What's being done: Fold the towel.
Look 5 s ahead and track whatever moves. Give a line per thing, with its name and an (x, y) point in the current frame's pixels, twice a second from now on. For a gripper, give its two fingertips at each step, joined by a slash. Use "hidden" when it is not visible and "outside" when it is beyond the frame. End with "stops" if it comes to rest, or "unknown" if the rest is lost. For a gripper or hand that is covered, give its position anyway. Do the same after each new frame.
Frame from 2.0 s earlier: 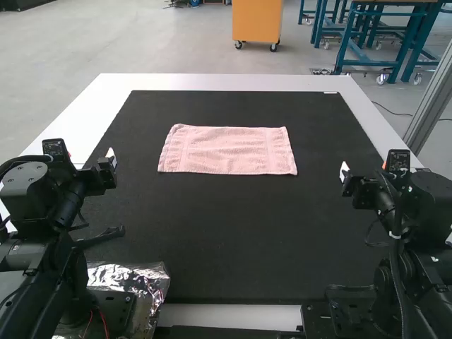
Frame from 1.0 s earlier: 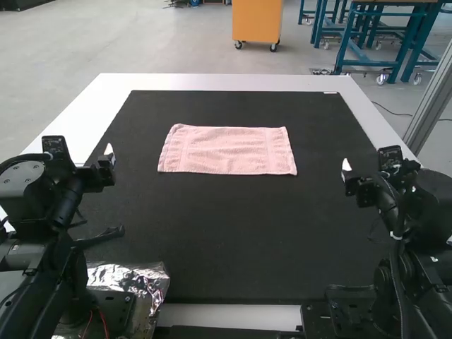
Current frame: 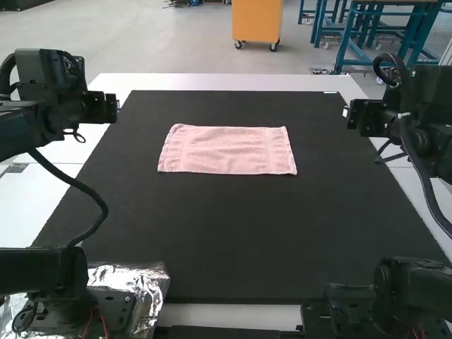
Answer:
robot's left gripper: (79, 102)/(117, 101) (126, 138)/(155, 134) (137, 140)/(163, 136) (145, 136)/(170, 134) (148, 131)/(172, 131) (152, 136)/(176, 137) (167, 138)/(171, 138) (172, 137)/(172, 137) (164, 120)/(164, 120) (158, 127)/(158, 127) (156, 149)/(156, 149)
robot's right gripper: (348, 107)/(387, 104) (314, 141)/(342, 142) (286, 143)/(311, 140) (279, 137)/(302, 134) (276, 138)/(297, 135) (275, 136)/(296, 132) (287, 136)/(288, 136) (286, 136)/(286, 136) (292, 115)/(292, 115) (292, 133)/(292, 133) (293, 150)/(293, 150)

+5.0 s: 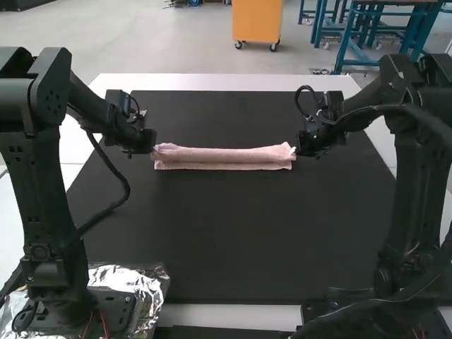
pink towel: (223, 157) (223, 158) (223, 158) (223, 158) (222, 158) (232, 155) (220, 155) (208, 155) (199, 155) stops
robot's left gripper: (156, 149)/(156, 149) (136, 147)/(161, 143) (135, 141)/(160, 136) (135, 141)/(160, 135) (136, 140)/(160, 135) (143, 137)/(168, 133) (147, 135)/(172, 132) (127, 139)/(152, 134) stops
robot's right gripper: (293, 150)/(293, 150) (288, 148)/(311, 147) (283, 146)/(305, 145) (277, 155)/(298, 153) (281, 159)/(281, 159) (286, 144)/(286, 144) (241, 144)/(241, 144) (208, 145)/(208, 145) (189, 141)/(189, 141) (176, 141)/(185, 138) (186, 136)/(186, 136)

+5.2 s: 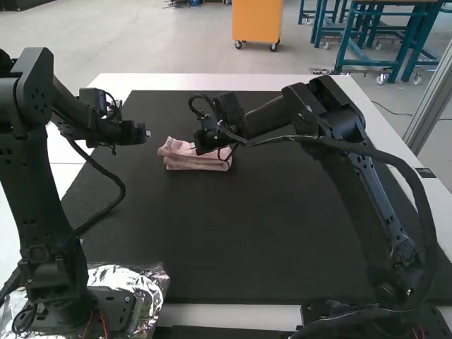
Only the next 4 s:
robot's left gripper: (124, 138)/(150, 133) (124, 137)/(150, 133) (125, 113)/(152, 110) (129, 54)/(162, 54) (65, 7)/(111, 6) outside (9, 49)/(71, 53) (67, 129)/(110, 128) (69, 160)/(107, 151)
robot's right gripper: (186, 144)/(186, 144) (193, 148)/(193, 148) (194, 150)/(194, 150) outside outside (440, 14)/outside (390, 78)/(451, 71) (358, 139)/(403, 136) (350, 163)/(391, 160)

